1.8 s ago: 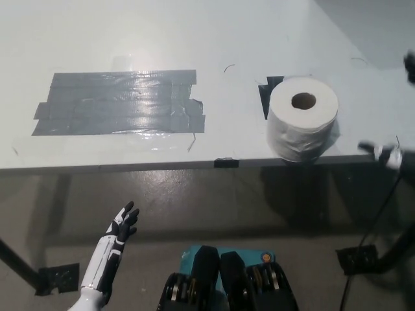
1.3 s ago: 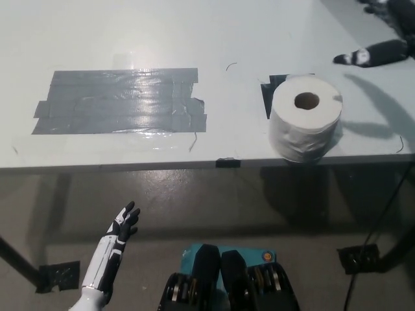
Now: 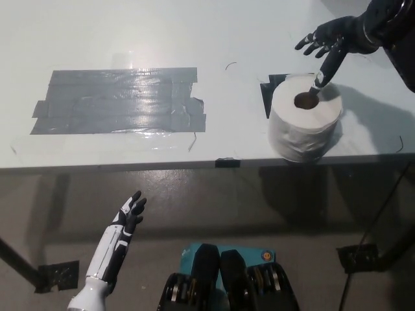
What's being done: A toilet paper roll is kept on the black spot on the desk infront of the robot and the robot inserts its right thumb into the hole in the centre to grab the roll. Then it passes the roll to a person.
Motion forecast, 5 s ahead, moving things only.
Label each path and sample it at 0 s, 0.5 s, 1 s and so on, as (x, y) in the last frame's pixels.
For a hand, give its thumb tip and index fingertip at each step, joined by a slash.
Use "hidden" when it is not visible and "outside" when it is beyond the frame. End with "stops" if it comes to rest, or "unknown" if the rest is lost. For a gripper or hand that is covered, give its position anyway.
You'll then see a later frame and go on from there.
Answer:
white toilet paper roll: (304, 119) (304, 119) (304, 119) (304, 119) (304, 119) (304, 119) (303, 118) (302, 117) (300, 103) (308, 89) (321, 82)
left robot hand: (141, 218)/(139, 192) (142, 214)/(141, 187) (143, 209)/(141, 183) (144, 206)/(143, 180) (146, 203)/(145, 178) (147, 199)/(146, 174) (147, 194)/(147, 168) (148, 191)/(148, 166) (148, 185)/(148, 160) (150, 185)/(149, 160) (152, 174)/(153, 149)
right robot hand: (309, 97)/(296, 49) (304, 100)/(286, 53) (306, 103)/(289, 59) (309, 104)/(294, 62) (299, 105)/(283, 59) (299, 105)/(283, 60) (302, 108)/(289, 68) (303, 108)/(292, 79) (302, 93)/(303, 71) (324, 93)/(329, 82) (335, 102)/(337, 93)

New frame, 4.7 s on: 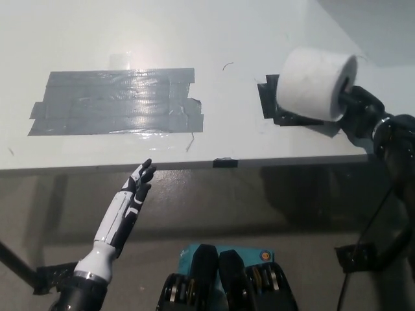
white toilet paper roll: (316, 85) (325, 80) (339, 84) (327, 60) (279, 34) (253, 70) (241, 60) (235, 62) (223, 21) hidden hidden
left robot hand: (150, 185)/(150, 160) (154, 167)/(154, 142) (154, 169)/(155, 144) (154, 170)/(155, 145) (154, 169)/(155, 144) (154, 169)/(155, 144) (155, 166)/(155, 140) (156, 162)/(156, 136) (156, 161)/(156, 135) (156, 161)/(157, 136) (156, 164)/(156, 139)
right robot hand: (335, 97)/(337, 89) (335, 106)/(337, 95) (348, 108)/(345, 96) (340, 80)/(338, 64) (299, 48)/(307, 27) (267, 74)/(283, 53) (252, 63)/(268, 34) (250, 73)/(264, 36) (259, 56)/(266, 9) (279, 50)/(301, 1) (279, 146)/(298, 76)
human hand: outside (222, 28)/(233, 84) (208, 61)/(226, 114) (200, 79)/(222, 131) (201, 72)/(225, 129) (202, 62)/(230, 127) (203, 49)/(224, 120) (200, 36)/(210, 98) (190, 7)/(200, 53) outside outside

